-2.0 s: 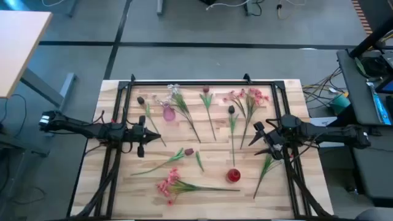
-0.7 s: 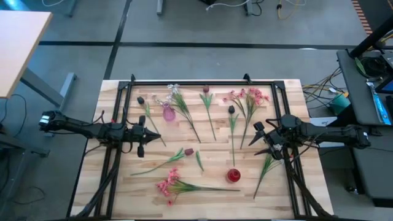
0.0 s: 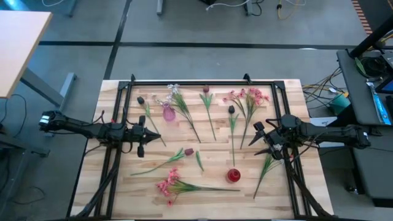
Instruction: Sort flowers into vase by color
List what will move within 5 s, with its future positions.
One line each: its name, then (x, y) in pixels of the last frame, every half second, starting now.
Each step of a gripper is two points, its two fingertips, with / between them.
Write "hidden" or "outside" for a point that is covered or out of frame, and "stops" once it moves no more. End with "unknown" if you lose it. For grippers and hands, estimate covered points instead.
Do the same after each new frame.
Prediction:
black tulip: (232, 130) (232, 130) (232, 130) (232, 130) (232, 130) (232, 130) (232, 130) (232, 130) (232, 130) (231, 129) (221, 120)
robot's left gripper: (161, 136)/(161, 136) (161, 136)/(161, 136) (161, 136)/(161, 136) (157, 129)/(157, 129) (162, 128)/(162, 128) (176, 129)/(176, 129) (174, 124)/(174, 124) stops
robot's right gripper: (253, 155)/(248, 147) (253, 155)/(248, 147) (253, 155)/(248, 147) (251, 151)/(246, 143) (242, 129)/(241, 124) (243, 118)/(245, 114) (242, 118)/(248, 115) (235, 122)/(244, 119) (228, 121)/(237, 118) (230, 122)/(233, 120) (220, 114)/(220, 113)

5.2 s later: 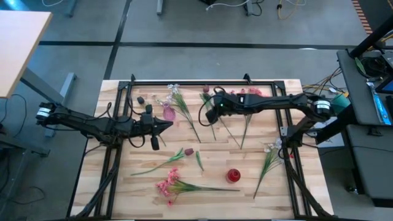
black tulip: (218, 117) (191, 96) (182, 90) (177, 85) (172, 81) (169, 79) (168, 81) (167, 85) (171, 96) stops
robot's left gripper: (173, 123)/(173, 123) (169, 124)/(169, 124) (158, 126)/(158, 126) (155, 126)/(155, 126) (155, 126)/(155, 126) (155, 126)/(155, 126) (155, 126)/(155, 126) (157, 127)/(157, 127) (157, 127)/(157, 127) (160, 131)/(160, 131) (164, 143)/(164, 143)
robot's right gripper: (210, 107)/(210, 107) (188, 92)/(188, 92) (181, 84)/(181, 84) (172, 72)/(172, 72) (168, 74)/(168, 74) (168, 74)/(168, 74) (166, 78)/(166, 78) (165, 81)/(166, 79) (166, 90)/(171, 81) (181, 91)/(188, 79) (224, 101)/(234, 91)

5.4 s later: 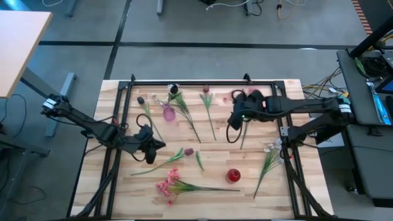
robot's left gripper: (166, 145)/(166, 145) (165, 155)/(165, 155) (166, 171)/(166, 171) (176, 180)/(176, 180) (172, 175)/(172, 175) (166, 175)/(166, 175) (164, 173)/(164, 173) (162, 174)/(162, 174) (162, 174)/(162, 174) (162, 174)/(162, 174) (161, 167)/(161, 167)
robot's right gripper: (232, 113)/(241, 103) (234, 119)/(242, 109) (234, 121)/(242, 111) (233, 131)/(239, 120) (222, 157)/(224, 143) (210, 186)/(210, 171) (199, 193)/(199, 178) (196, 195)/(196, 183) (193, 193)/(193, 185) (193, 188)/(193, 185) (187, 186)/(187, 186)

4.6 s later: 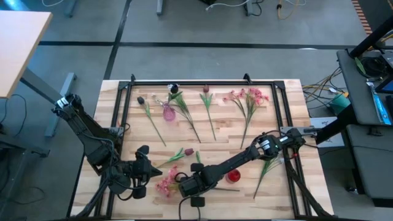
pink flower bunch: (185, 185) (178, 189) (171, 193) (221, 163) (242, 151) (239, 156) (232, 160) stops
robot's left gripper: (162, 174)/(162, 174) (159, 165)/(159, 165) (159, 165)/(159, 165) (164, 181)/(164, 181) (166, 183)/(166, 183) (167, 181)/(167, 181) (167, 181)/(167, 181) (168, 178)/(168, 178) (170, 168)/(171, 172) (165, 159)/(167, 169) (166, 157)/(168, 165)
robot's right gripper: (192, 187)/(192, 186) (186, 188)/(186, 187) (183, 190)/(183, 190) (218, 167)/(218, 167) (240, 154)/(240, 153) (235, 161)/(235, 160) (232, 163)/(232, 160) (241, 168)/(243, 156) (251, 172)/(254, 158) (250, 176)/(252, 161) (250, 178)/(251, 163)

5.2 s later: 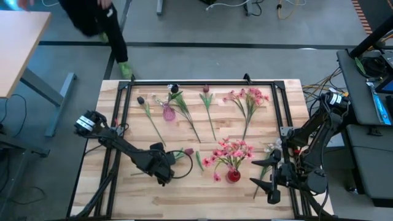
dark red tulip: (168, 161) (172, 161) (175, 161) (162, 142) (155, 111) (152, 79) (158, 82) (163, 87) (168, 91) (173, 96) (174, 97)
robot's left gripper: (166, 157)/(168, 165) (168, 160)/(168, 162) (173, 161)/(173, 161) (175, 145)/(175, 145) (154, 93)/(154, 93) (158, 83)/(158, 83) (162, 83)/(162, 83) (162, 83)/(166, 88) (156, 90)/(161, 97) (162, 112)/(163, 120) (161, 119)/(162, 126)
robot's right gripper: (250, 178)/(251, 163) (250, 178)/(251, 163) (250, 178)/(251, 163) (250, 177)/(251, 162) (245, 172)/(248, 157) (245, 171)/(248, 156) (245, 171)/(248, 156) (245, 170)/(248, 156) (252, 158)/(255, 145) (259, 126)/(264, 117) (263, 98)/(272, 91)

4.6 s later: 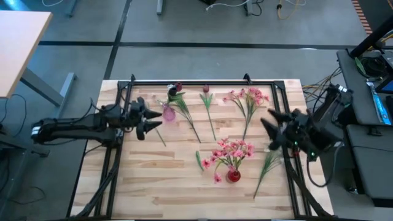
robot's left gripper: (162, 115)/(162, 123) (162, 119)/(162, 127) (161, 118)/(161, 125) (161, 117)/(161, 125) (161, 119)/(161, 126) (161, 119)/(161, 126) (159, 123)/(156, 130) stops
robot's right gripper: (261, 117)/(267, 109) (261, 98)/(270, 91) (244, 97)/(256, 89) (220, 101)/(232, 90) (193, 106)/(199, 92) (240, 69)/(249, 65) (241, 84)/(255, 79) (246, 98)/(259, 96) (244, 113)/(257, 113) (241, 117)/(252, 117) (244, 118)/(251, 118)

